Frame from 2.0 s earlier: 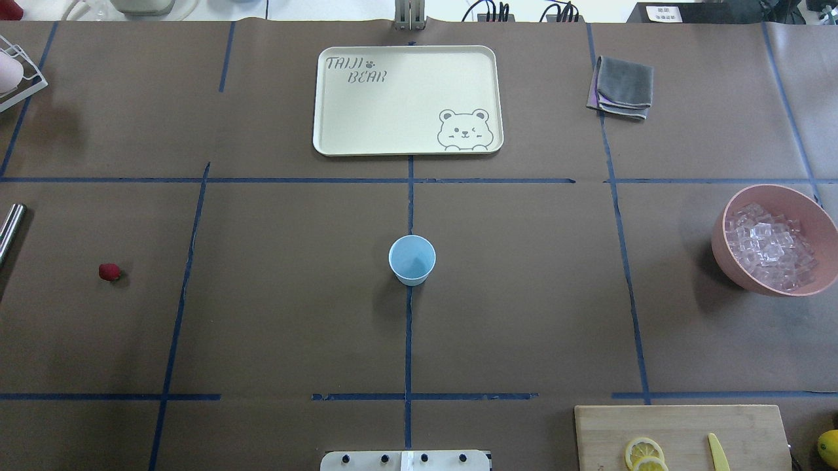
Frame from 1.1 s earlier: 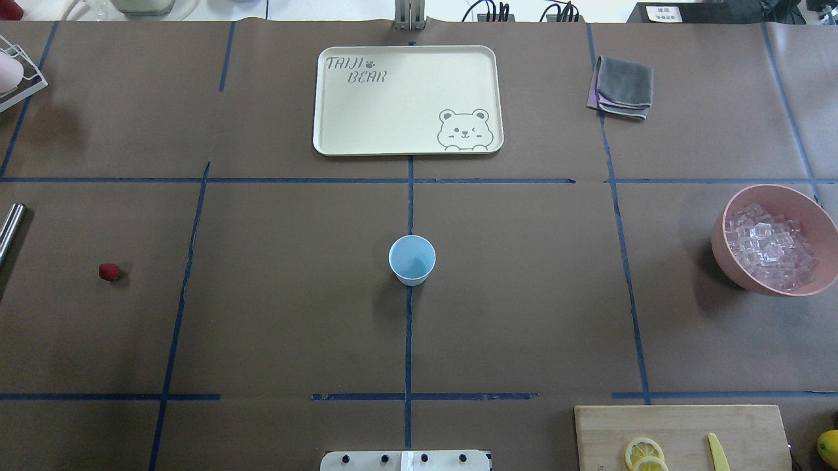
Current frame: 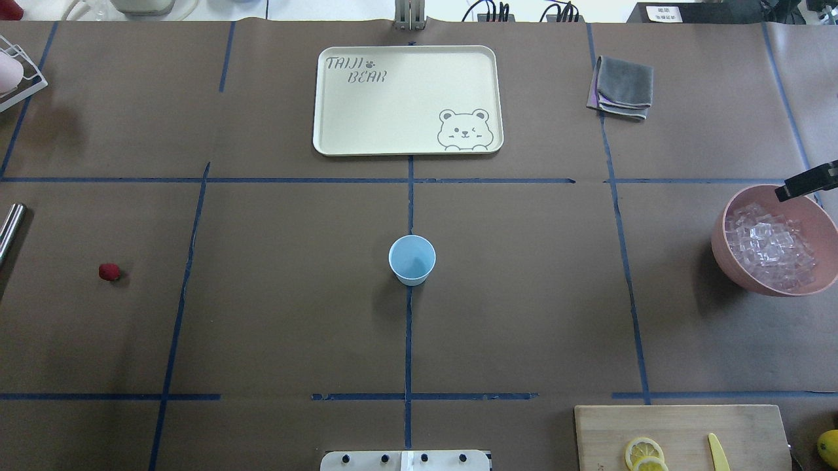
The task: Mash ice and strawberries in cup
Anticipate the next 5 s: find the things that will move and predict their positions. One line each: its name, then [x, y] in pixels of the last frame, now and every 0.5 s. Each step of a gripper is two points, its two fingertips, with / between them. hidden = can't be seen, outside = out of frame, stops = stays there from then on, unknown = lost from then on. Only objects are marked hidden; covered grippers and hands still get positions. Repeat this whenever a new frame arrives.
clear ice cube: [752, 234] [752, 234] [752, 234] [752, 234] [752, 234] [752, 233] [751, 224] [690, 212] [588, 200] hidden hidden
robot's right gripper: [779, 196]/[826, 183] [749, 214]/[790, 202] [745, 223]/[781, 212] [745, 227]/[776, 217] [747, 233]/[773, 225] [748, 234]/[766, 228] [749, 229]/[759, 226] [731, 193]/[742, 190] [605, 184]/[616, 182] [470, 215]/[483, 214] [400, 245]/[412, 245]

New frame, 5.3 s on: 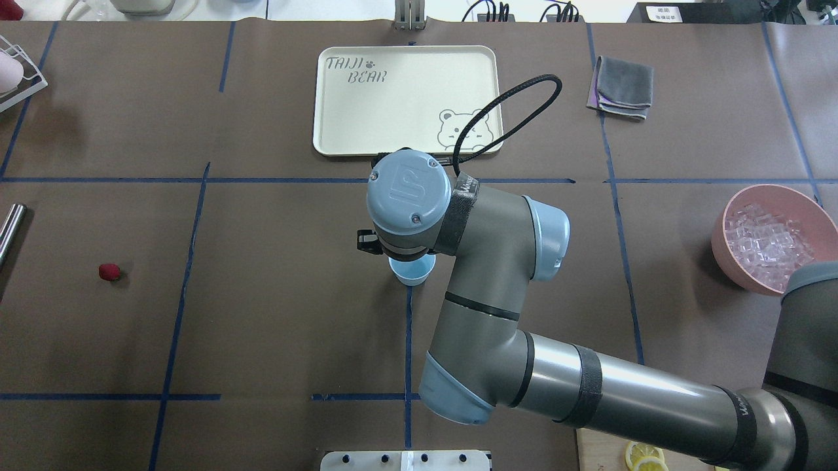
robot's right gripper: [396, 251]/[414, 251] [382, 251]/[434, 251] [377, 250]/[431, 249] [377, 239]/[432, 239] [385, 238]/[439, 238] [393, 235]/[447, 235] [404, 224]/[458, 224] [450, 219]/[503, 219] [569, 184]/[624, 180] [722, 190]/[777, 182] [798, 232]/outside

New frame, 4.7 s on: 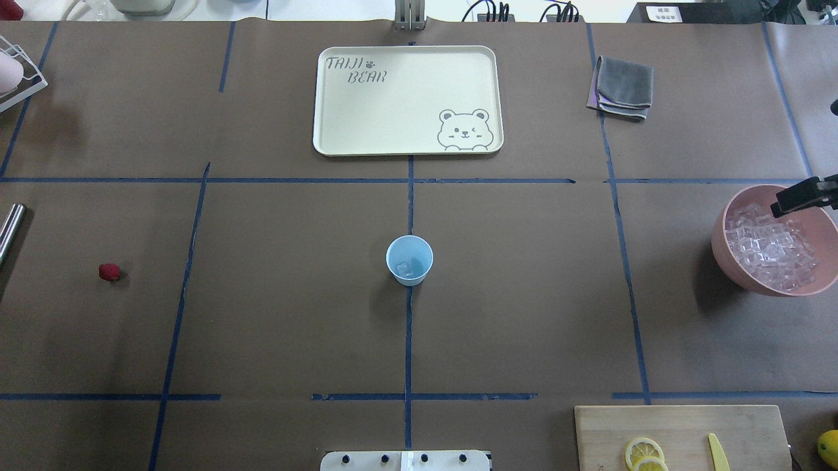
clear ice cube: [765, 254] [765, 254] [765, 254] [765, 254] [765, 254] [766, 256] [768, 255] [769, 243] [700, 201] [560, 204] [425, 230]
robot's right gripper: [773, 211]/[826, 203] [796, 240]/outside [763, 253]/[805, 250] [759, 256]/[796, 253] [754, 252]/[785, 249] [762, 257]/[789, 254] [770, 258]/[782, 256] [770, 246]/[782, 245] [706, 204]/[719, 202] [553, 199]/[567, 197] [421, 226]/[434, 226]

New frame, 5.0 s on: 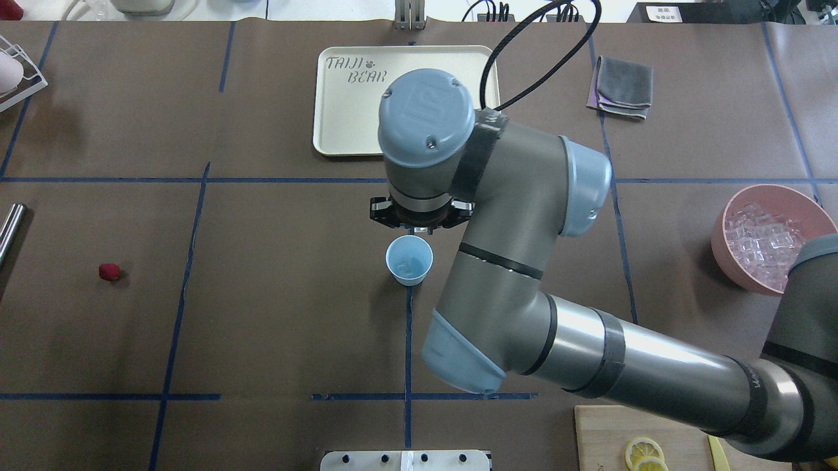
clear ice cube: [420, 232] [413, 253] [411, 262] [412, 265] stops
robot's right gripper: [418, 227]/[432, 227] [405, 248]/[418, 248] [391, 255]/[429, 254] [394, 234]/[449, 234] [539, 197]/[596, 190] [709, 198]/[763, 184] [753, 224]/[802, 210] [761, 233]/[808, 221] [764, 238]/[809, 226] [761, 243]/[804, 231] [765, 245]/[798, 236]

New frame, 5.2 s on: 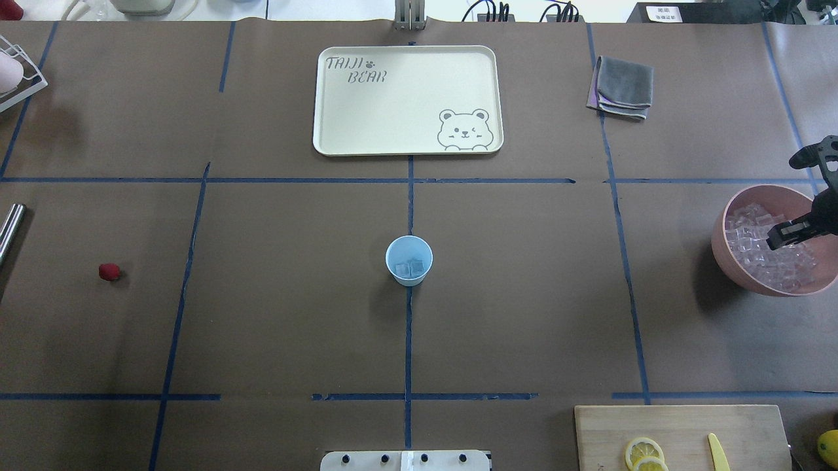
clear ice cube: [770, 245] [772, 243] [766, 227] [727, 208] [573, 212] [452, 244] [427, 255] [410, 263] stops
robot's right gripper: [767, 245]/[794, 238] [773, 244]/[786, 240] [779, 240]/[793, 236] [733, 202]/[749, 200] [552, 209]/[567, 210] [432, 242]/[447, 243] [405, 253]/[420, 255] [391, 251]/[436, 257] [416, 208]/[470, 214] [564, 139]/[619, 136] [778, 136]/[829, 120]

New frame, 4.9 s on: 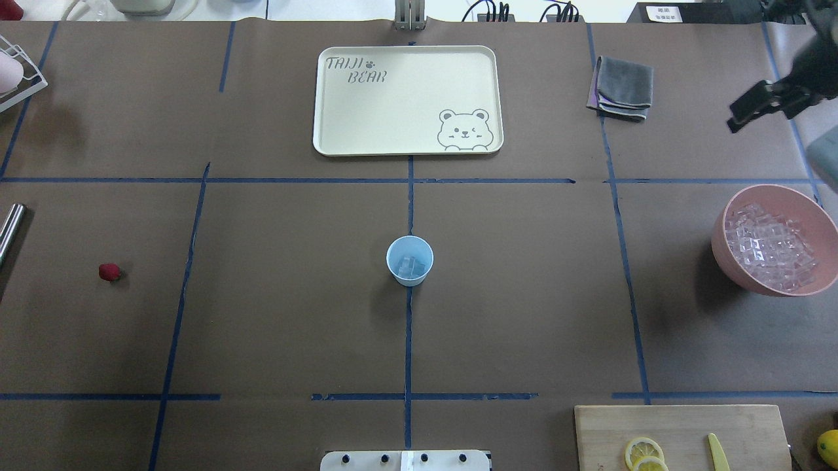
red strawberry: [111, 272] [111, 272] [111, 272] [111, 272] [111, 272] [111, 272] [111, 272] [112, 272] [126, 252] [146, 231] [212, 195]
robot's left gripper: outside outside outside outside/[44, 190] [79, 231]/[124, 235] [84, 254]/[129, 259] [87, 263]/[132, 268] [105, 267]/[123, 269] [112, 258]/[126, 260] [144, 222]/[160, 224] [232, 190]/[250, 190]
robot's right gripper: [727, 128]/[779, 116] outside outside stops

